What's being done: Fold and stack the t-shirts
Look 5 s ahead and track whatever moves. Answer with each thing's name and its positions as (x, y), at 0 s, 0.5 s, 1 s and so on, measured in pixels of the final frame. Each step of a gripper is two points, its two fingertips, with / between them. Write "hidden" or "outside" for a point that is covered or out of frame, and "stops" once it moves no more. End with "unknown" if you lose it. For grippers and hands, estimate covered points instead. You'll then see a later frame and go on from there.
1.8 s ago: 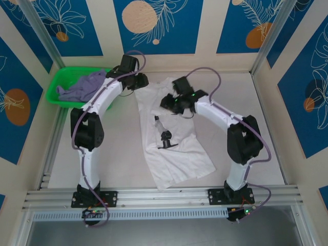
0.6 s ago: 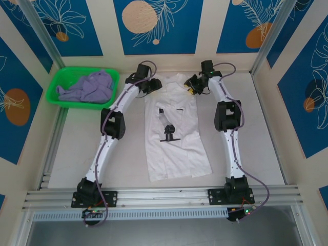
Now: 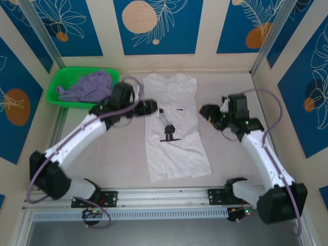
white t-shirt: (174, 130) (174, 130) (174, 130) (174, 130) (174, 130) (173, 130) (172, 130) (171, 126) (171, 114) (171, 110) (171, 109)
robot's left gripper: (146, 108)/(156, 106) (137, 173)/(145, 172) (144, 175)/(152, 174) (147, 174)/(153, 173) (148, 174)/(152, 173) (150, 173)/(150, 173) (144, 174)/(144, 174) (144, 159)/(144, 159) (147, 127)/(147, 127) (145, 119)/(145, 119) (145, 114)/(145, 114)
robot's right gripper: (200, 111)/(207, 118) (207, 161)/(212, 167) (207, 164)/(214, 171) (206, 167)/(213, 175) (209, 166)/(213, 172) (209, 169)/(209, 169) (203, 177)/(203, 177) (201, 161)/(201, 161) (203, 127)/(203, 127) (195, 111)/(196, 111) (197, 109)/(198, 110)

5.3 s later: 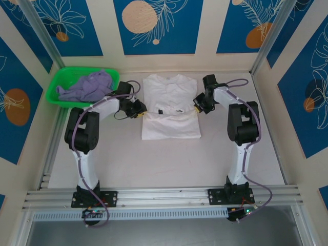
white t-shirt: (171, 108) (171, 108) (168, 114) (165, 119) (163, 124) (163, 127) (163, 127) (163, 127) (163, 127) (162, 127) (156, 126)
robot's left gripper: (143, 114)/(146, 112) (137, 108)/(143, 104) (156, 134)/(161, 133) (149, 141)/(154, 140) (135, 155)/(141, 154) (137, 145)/(146, 142) (135, 138)/(146, 134) (137, 122)/(147, 118) (149, 125)/(153, 124) (150, 134)/(155, 132) (136, 131)/(148, 127)
robot's right gripper: (197, 109)/(197, 109) (196, 105)/(201, 112) (183, 128)/(185, 130) (179, 140)/(181, 142) (178, 157)/(182, 159) (181, 143)/(182, 144) (182, 137)/(183, 138) (183, 132)/(185, 133) (186, 129)/(189, 131) (187, 131)/(189, 133) (189, 131)/(192, 134)

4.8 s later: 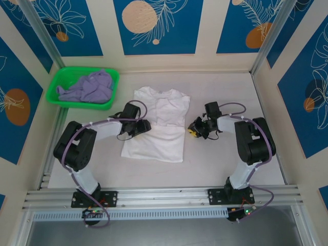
white t-shirt: (157, 126) (155, 126) (153, 127) (155, 128) (156, 130) (157, 131) (157, 130) (157, 131) (157, 137) (158, 133) (160, 121)
robot's left gripper: (141, 131)/(148, 128) (132, 129)/(142, 125) (121, 153)/(133, 149) (118, 160)/(129, 155) (122, 166)/(131, 161) (124, 168)/(130, 163) (126, 166)/(128, 165) (127, 166)/(127, 166) (126, 175)/(126, 175) (136, 139)/(136, 139) (132, 106)/(132, 106)
robot's right gripper: (189, 130)/(191, 132) (169, 142)/(172, 144) (164, 160)/(168, 161) (170, 160)/(175, 162) (186, 156)/(193, 160) (185, 162)/(192, 166) (185, 163)/(188, 164) (185, 165)/(185, 165) (185, 175)/(186, 175) (189, 142)/(189, 142) (188, 106)/(188, 107)

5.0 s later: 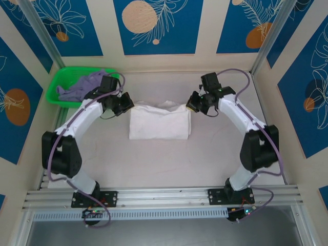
white t-shirt: (160, 121) (156, 109) (153, 107) (156, 119) (159, 130) (161, 134) (162, 135) (162, 135) (162, 135) (169, 126) (199, 100)
robot's left gripper: (132, 107)/(132, 107) (130, 97)/(130, 97) (120, 98)/(129, 91) (141, 116)/(148, 114) (137, 141)/(143, 139) (135, 126)/(140, 124) (144, 116)/(147, 115) (128, 116)/(138, 112) (116, 120)/(134, 116) (93, 128)/(114, 127) (99, 133)/(119, 135)
robot's right gripper: (188, 107)/(189, 107) (179, 87)/(182, 90) (178, 92)/(182, 97) (165, 110)/(167, 112) (171, 137)/(173, 139) (176, 130)/(179, 132) (182, 119)/(183, 119) (187, 115)/(194, 122) (184, 134)/(195, 138) (192, 119)/(193, 119) (221, 92)/(222, 93)

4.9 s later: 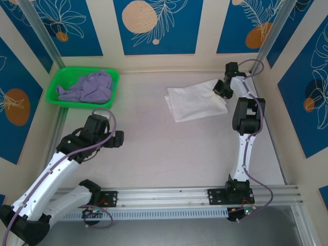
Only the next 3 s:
white t-shirt: (196, 101) (213, 94) (222, 91) stops
robot's left gripper: (98, 134)/(119, 135) (100, 132)/(120, 133) (100, 132)/(120, 132) (87, 125)/(109, 122) (88, 109)/(108, 105) (85, 120)/(103, 116) (92, 122)/(109, 120)
robot's right gripper: (217, 94)/(218, 94) (237, 91)/(237, 91) (240, 84)/(247, 89) (245, 77)/(258, 89) (208, 106)/(225, 109) (209, 115)/(226, 115) (206, 116)/(223, 115)

